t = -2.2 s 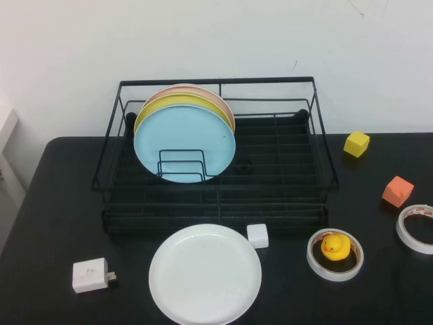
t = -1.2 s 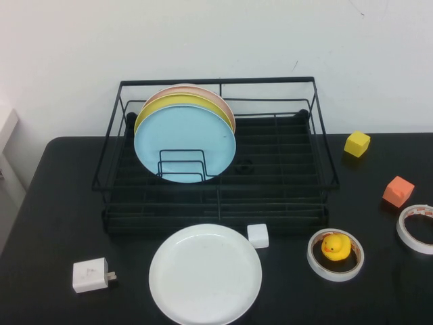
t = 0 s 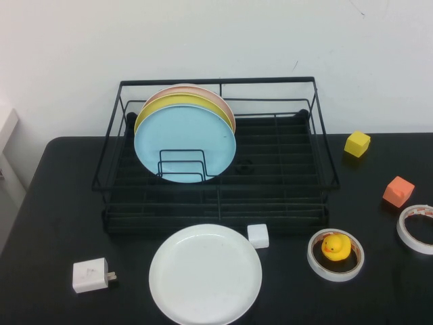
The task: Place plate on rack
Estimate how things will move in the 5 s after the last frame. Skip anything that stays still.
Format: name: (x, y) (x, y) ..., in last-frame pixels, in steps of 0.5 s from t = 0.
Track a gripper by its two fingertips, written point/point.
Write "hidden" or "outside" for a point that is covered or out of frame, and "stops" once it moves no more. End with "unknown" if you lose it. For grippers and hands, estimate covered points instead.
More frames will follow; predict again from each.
white plate: (205, 275) (205, 275) (205, 275) (205, 275) (205, 275) (205, 275) (205, 275) (205, 275) (205, 275) (200, 278) (200, 308)
robot's left gripper: outside outside outside outside outside (101, 309)/(101, 309) (110, 308)/(110, 308) (110, 303)/(110, 303) (110, 303)/(110, 303) (110, 303)/(111, 303) (117, 289)/(117, 289)
robot's right gripper: outside outside outside outside (415, 253)/(415, 253) (300, 268)/(300, 268) (256, 272)/(267, 268) (236, 267)/(254, 263) (246, 275)/(264, 268) (245, 278)/(251, 276) (243, 277)/(243, 277)

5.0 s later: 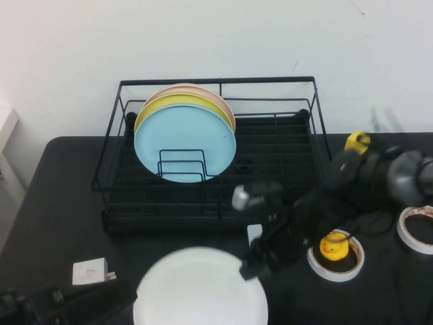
white plate: (200, 308) (224, 248) (217, 225) (191, 210) (185, 169) (180, 134) (176, 130) (173, 137) (174, 145) (173, 121) (170, 109)
robot's left gripper: (117, 289)/(117, 289) (106, 248)/(112, 230) (110, 260)/(130, 242) (111, 250)/(117, 249) (106, 241)/(109, 242) (73, 127)/(77, 129) (80, 67)/(83, 70) (133, 116)/(135, 119) (139, 82)/(139, 83) (140, 81)/(140, 82) (147, 69)/(147, 70)
robot's right gripper: (243, 277)/(243, 277) (298, 171)/(299, 170) (277, 156)/(277, 156) (261, 147)/(261, 147) (227, 134)/(244, 120) (323, 7)/outside outside outside outside outside outside

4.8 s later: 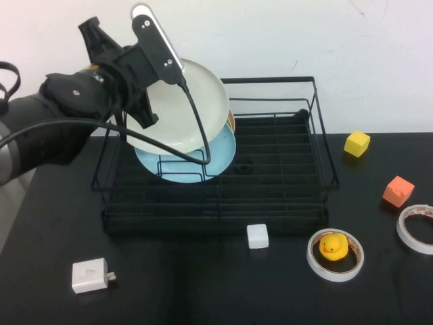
white plate: (170, 106) (169, 113) (179, 97) (181, 100) (184, 108) (187, 117) (188, 127) (184, 139) (180, 152) (182, 156) (183, 155)
robot's left gripper: (141, 60)/(141, 60) (142, 68)/(142, 68) (142, 56)/(142, 56) (145, 58)/(145, 58) (145, 74)/(145, 74) (148, 83)/(148, 83) (148, 89)/(155, 96) (140, 80)/(160, 100) (141, 109)/(165, 132) (131, 126)/(158, 145) (130, 123)/(160, 139)

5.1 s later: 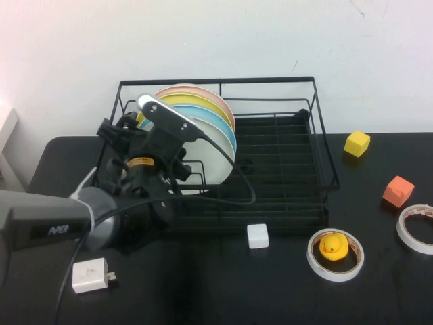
robot's left gripper: (136, 121)/(165, 138) (117, 123)/(145, 134) (121, 44)/(135, 48) outside outside outside outside outside outside outside outside

